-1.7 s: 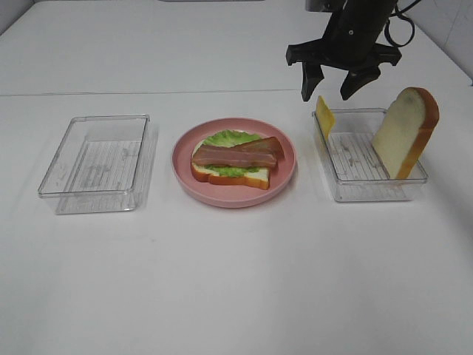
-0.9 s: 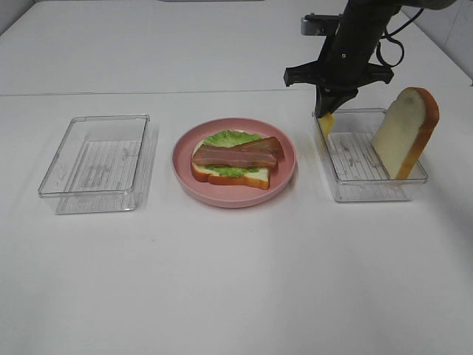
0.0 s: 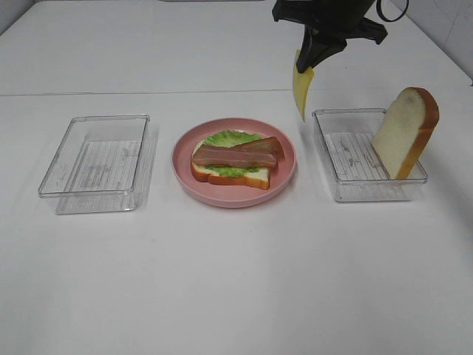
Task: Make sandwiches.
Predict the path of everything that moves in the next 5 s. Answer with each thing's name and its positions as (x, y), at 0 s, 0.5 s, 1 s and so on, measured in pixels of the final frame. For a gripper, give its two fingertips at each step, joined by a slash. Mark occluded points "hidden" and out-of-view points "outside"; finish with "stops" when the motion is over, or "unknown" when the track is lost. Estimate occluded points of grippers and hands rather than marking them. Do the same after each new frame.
yellow cheese slice: (302, 84) (241, 99) (210, 120) (223, 149) (228, 160) stops
white bread slice: (406, 133) (406, 133) (406, 133) (406, 133) (406, 133) (406, 133) (406, 133) (406, 133) (405, 133) (400, 122) (359, 83)
black robot gripper: (299, 72)/(306, 68) (240, 83)/(245, 84) (211, 101)/(220, 105) (228, 129)/(245, 133) (234, 118)/(275, 126) (309, 60)/(354, 65) (387, 54)/(435, 58) (390, 90)/(437, 91) (397, 113)/(434, 110) (406, 104)/(422, 98) (372, 63)/(390, 62)

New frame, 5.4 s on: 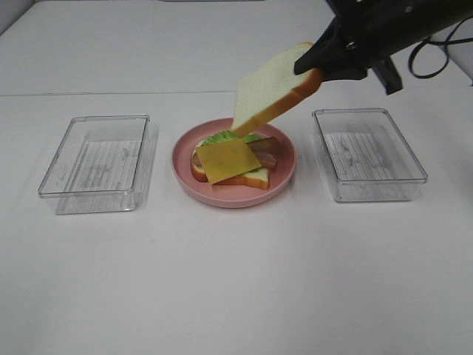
white bread slice: (276, 89) (231, 123) (217, 141) (222, 148) stops
black robot gripper: (296, 72)/(315, 78) (247, 109)/(264, 119) (232, 127)/(251, 140) outside outside outside outside outside outside outside outside

